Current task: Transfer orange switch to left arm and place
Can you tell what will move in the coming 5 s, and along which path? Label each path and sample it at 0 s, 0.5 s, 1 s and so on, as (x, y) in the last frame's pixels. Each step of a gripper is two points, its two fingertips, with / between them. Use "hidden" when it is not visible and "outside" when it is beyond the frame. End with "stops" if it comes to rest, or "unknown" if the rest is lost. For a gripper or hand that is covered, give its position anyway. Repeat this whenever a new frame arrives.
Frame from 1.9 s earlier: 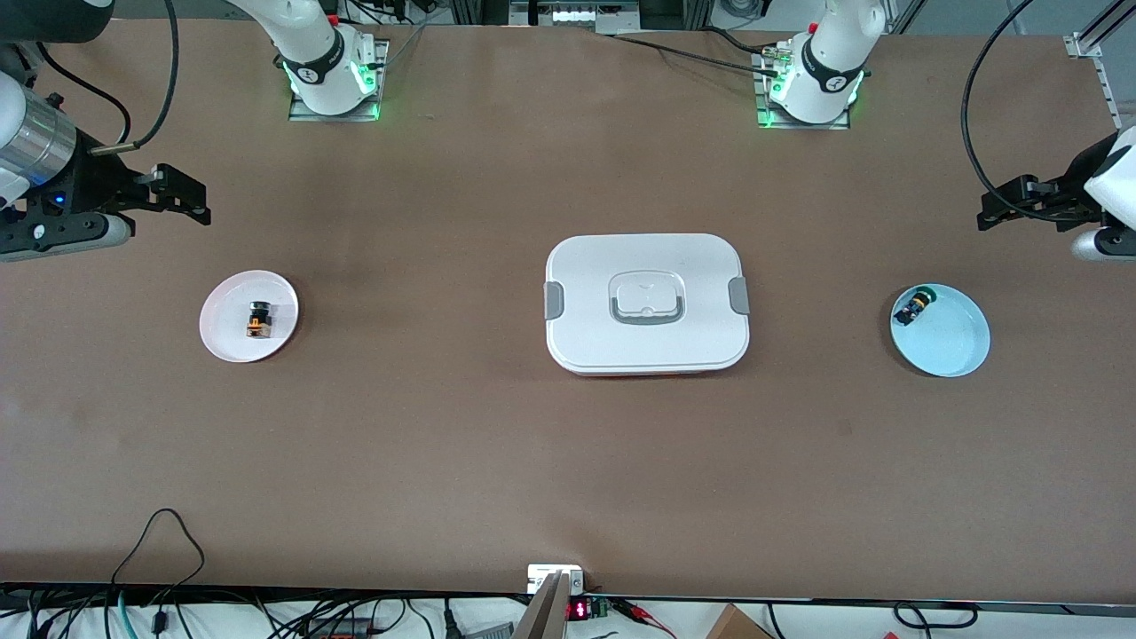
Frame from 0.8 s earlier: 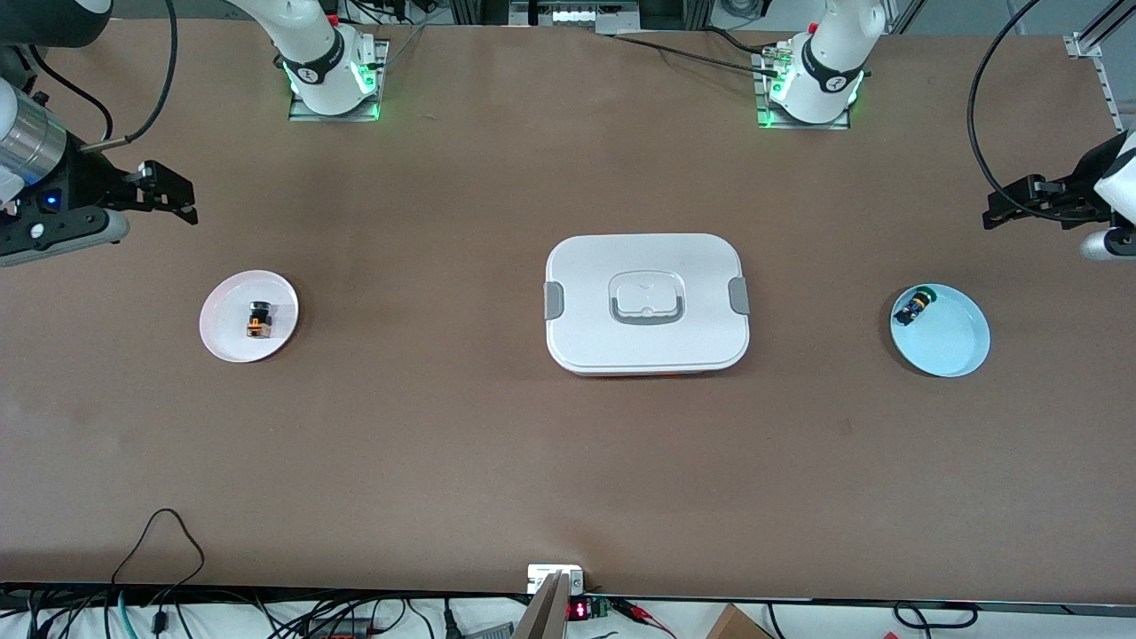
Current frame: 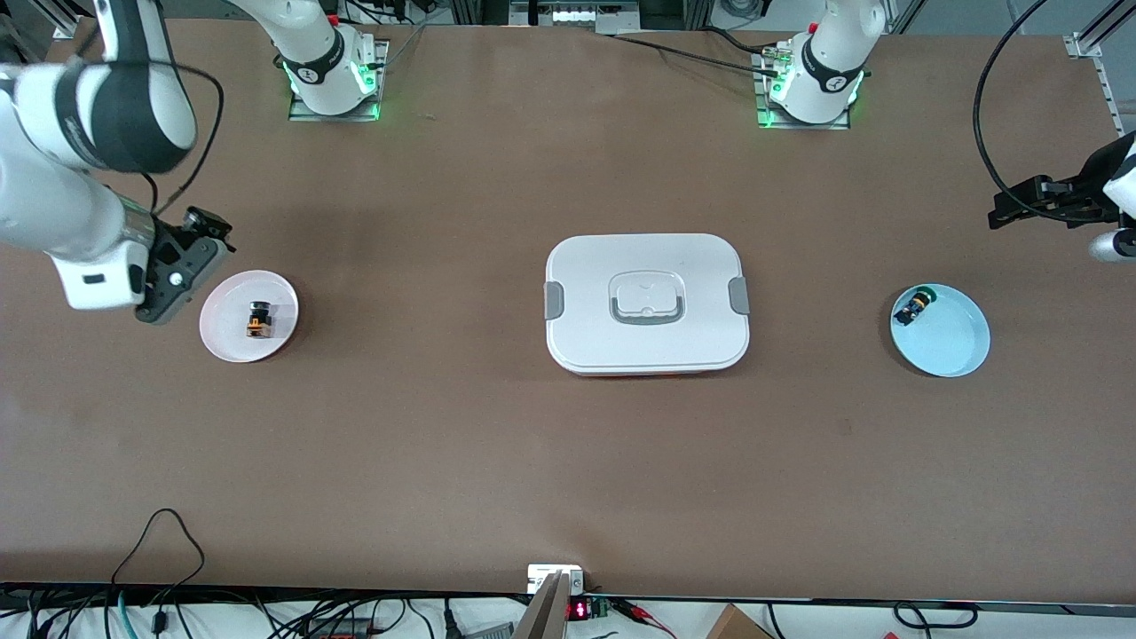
orange and black switch: (259, 319) (259, 319) (259, 319) (259, 319) hidden hidden hidden hidden hidden (359, 308) (470, 283)
robot's right gripper: (187, 296)/(227, 251) (226, 324)/(250, 280) (235, 339)/(251, 295) (243, 339)/(256, 295) (245, 344)/(258, 301) (249, 345)/(261, 302) (252, 345)/(263, 304) (258, 343)/(266, 311) (279, 344)/(285, 309) (352, 332)/(355, 293) (497, 294)/(501, 250)

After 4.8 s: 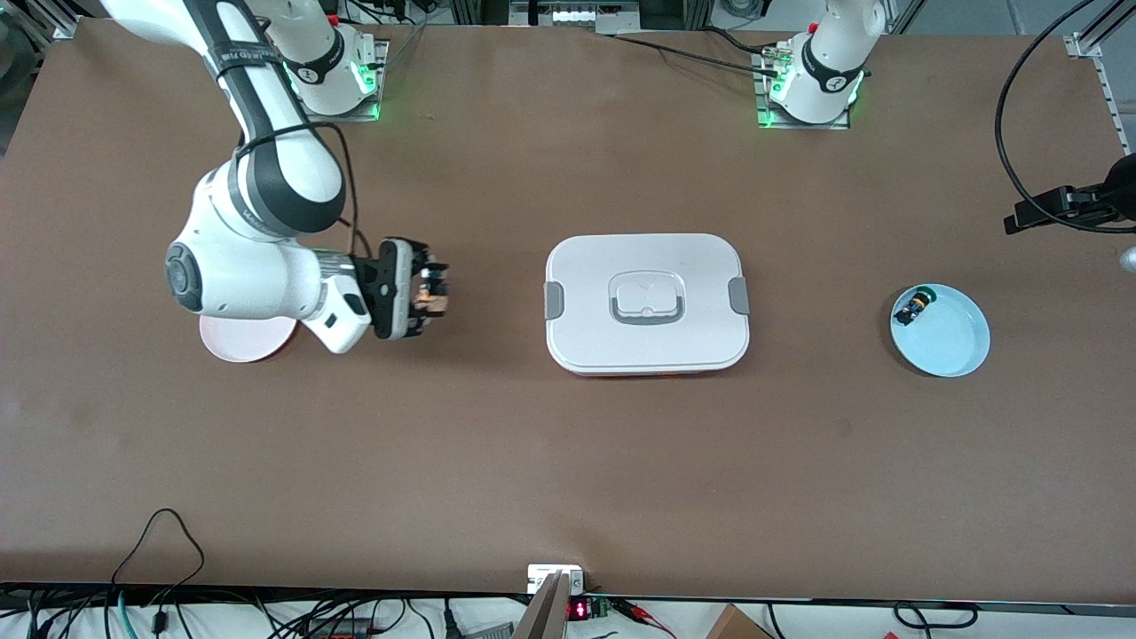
orange and black switch: (431, 291) (535, 268) (638, 245) (692, 238) (703, 240) (703, 240) (703, 240) (703, 241) (703, 242) (706, 244) (725, 249)
robot's left gripper: (1008, 227)/(1073, 224) (1002, 226)/(1069, 225) (934, 219)/(994, 227) (868, 211)/(889, 230) (815, 265)/(811, 261) (748, 265)/(741, 252) (713, 252)/(703, 239) (698, 243)/(694, 239) (698, 243)/(694, 239) (700, 246)/(696, 242) (718, 252)/(718, 251)
robot's right gripper: (442, 311)/(446, 269) (599, 276)/(605, 229) (679, 258)/(689, 205) (707, 261)/(716, 207) (712, 264)/(721, 211) (713, 263)/(722, 210) (713, 263)/(722, 210) (713, 265)/(722, 211) (709, 270)/(719, 208) (677, 295)/(687, 220) (547, 311)/(534, 231)

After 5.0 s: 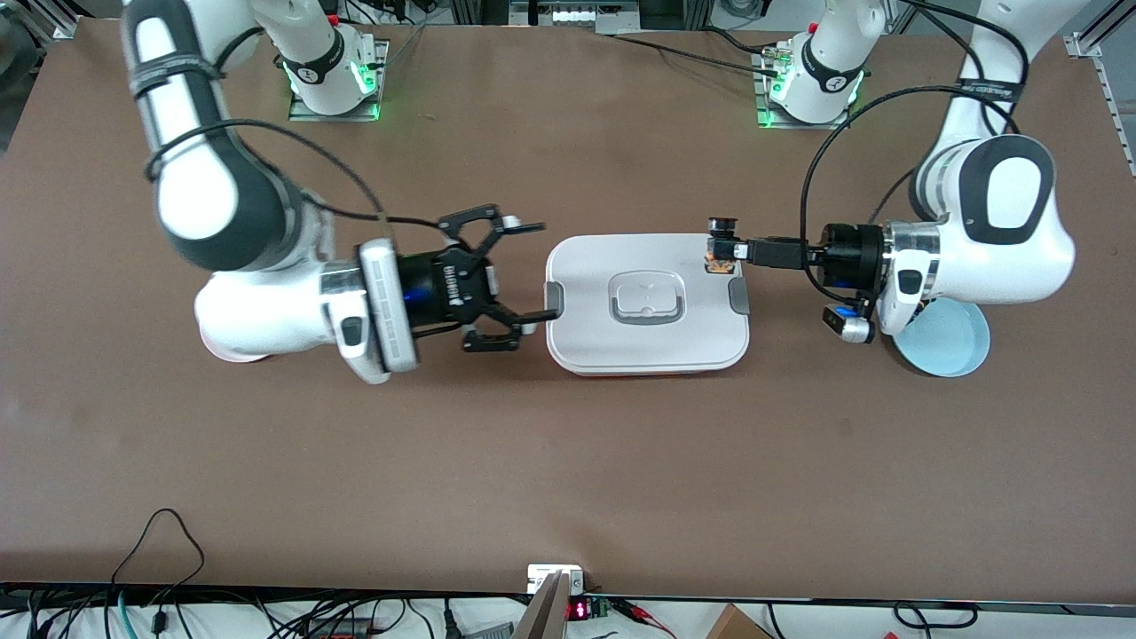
orange and black switch: (721, 247) (774, 278) (842, 304) (910, 331) (956, 351) stops
robot's left gripper: (715, 250)/(715, 249) (765, 281)/(776, 285) (836, 298)/(852, 310) (936, 321)/(947, 339) (963, 340)/(969, 358) (947, 340)/(948, 358) (954, 321)/(959, 365) (958, 277)/(985, 326) (958, 266)/(1008, 299) (962, 286)/(1030, 286) (995, 248)/(1065, 252)
robot's right gripper: (559, 310)/(547, 230) (389, 336)/(391, 264) (231, 308)/(257, 245) (158, 263)/(220, 227) (129, 243)/(198, 230) (125, 244)/(195, 233) (128, 246)/(197, 235) stops

